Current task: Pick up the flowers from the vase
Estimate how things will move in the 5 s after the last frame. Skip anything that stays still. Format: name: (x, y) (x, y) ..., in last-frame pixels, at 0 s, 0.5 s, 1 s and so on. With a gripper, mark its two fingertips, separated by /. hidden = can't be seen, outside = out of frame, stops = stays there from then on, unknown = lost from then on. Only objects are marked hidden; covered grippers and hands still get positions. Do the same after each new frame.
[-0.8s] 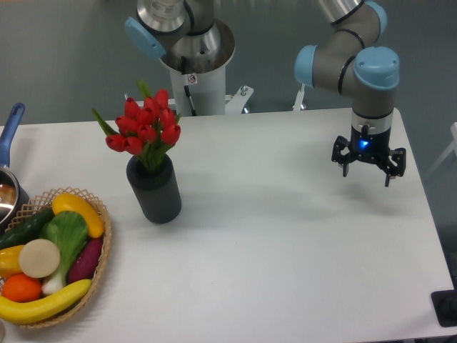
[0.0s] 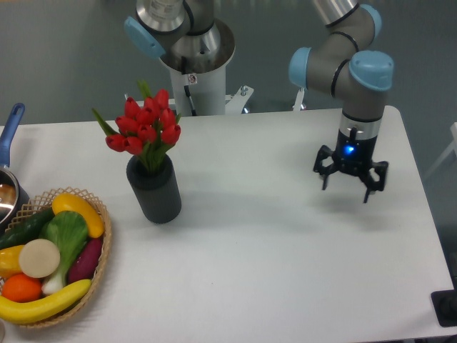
red tulip bouquet: (145, 131) (145, 131) (145, 131) (145, 131) (145, 131) (139, 131) (133, 130) (131, 129) (129, 129) (125, 134) (122, 138)
dark cylindrical vase: (155, 189) (155, 189) (155, 189) (155, 189) (155, 189) (154, 188) (153, 185) (154, 181) (154, 177) stops
gripper: (365, 199)/(327, 188) (312, 215)/(274, 196) (261, 196)/(229, 175) (229, 183)/(197, 161) (204, 168)/(173, 145) (185, 168)/(156, 142) (181, 168)/(153, 142) (180, 162)/(151, 137) (170, 159)/(143, 133) (148, 149)/(144, 144) (144, 142)/(144, 142)

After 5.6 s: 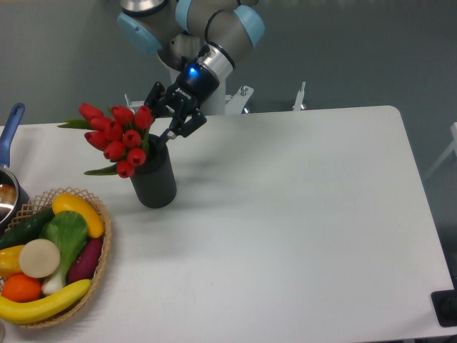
red tulip bouquet: (121, 141) (121, 141) (121, 141) (121, 141) (117, 151) (112, 151) (106, 127) (104, 107) (115, 71) (198, 85) (340, 140)
gripper: (168, 144)/(141, 122) (172, 143)/(144, 122) (171, 148)/(141, 123) (159, 162)/(133, 135) (145, 153)/(145, 153) (142, 145)/(142, 145) (137, 121)/(137, 121) (135, 105)/(135, 105) (133, 71)/(133, 71) (206, 49)/(206, 49) (351, 99)/(351, 99)

